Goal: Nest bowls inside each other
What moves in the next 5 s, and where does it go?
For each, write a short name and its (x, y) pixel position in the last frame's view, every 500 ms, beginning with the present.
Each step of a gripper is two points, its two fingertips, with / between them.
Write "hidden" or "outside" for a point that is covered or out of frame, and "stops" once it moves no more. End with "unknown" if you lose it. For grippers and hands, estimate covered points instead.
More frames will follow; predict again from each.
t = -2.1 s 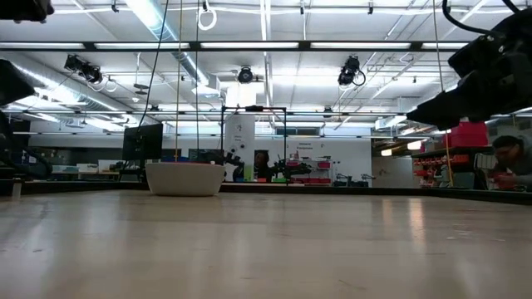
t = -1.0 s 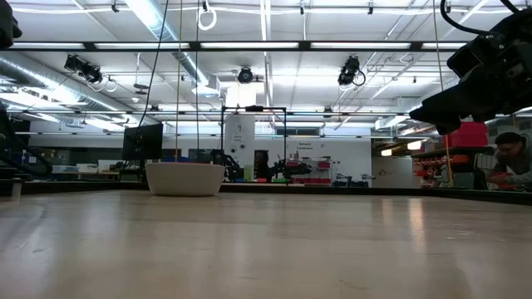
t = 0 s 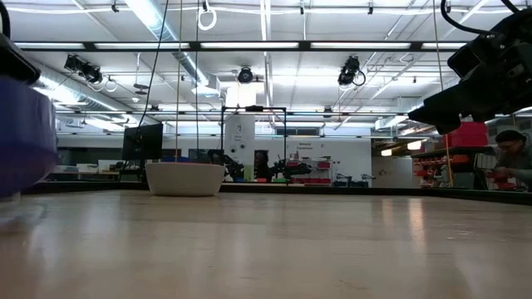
purple bowl: (0, 137) (5, 94) (17, 51) (42, 24) (105, 50) (151, 78) (189, 107) (194, 140) (185, 148) (190, 168) (192, 169)
robot's left gripper: (28, 145)/(28, 145) (46, 107)/(46, 107) (53, 52)/(53, 52) (76, 37)/(76, 37) (129, 66)/(129, 66) (153, 87)/(153, 87) (189, 108)/(189, 108) (187, 131)/(187, 131) (179, 139)/(179, 139) (184, 158)/(184, 158) (185, 156)/(188, 154)

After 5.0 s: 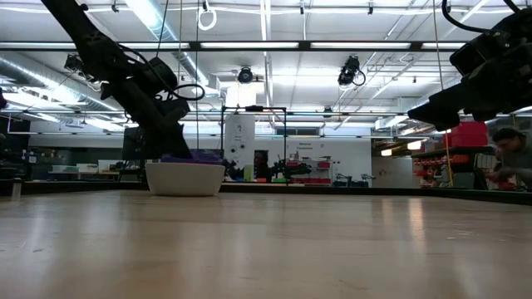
robot's left gripper: (185, 156)/(188, 154) (192, 137)/(197, 132) (170, 49)/(164, 31) (135, 52)/(114, 26) (121, 31)/(84, 0) (120, 63)/(86, 35) (113, 53)/(73, 24) (103, 47)/(55, 14) stops

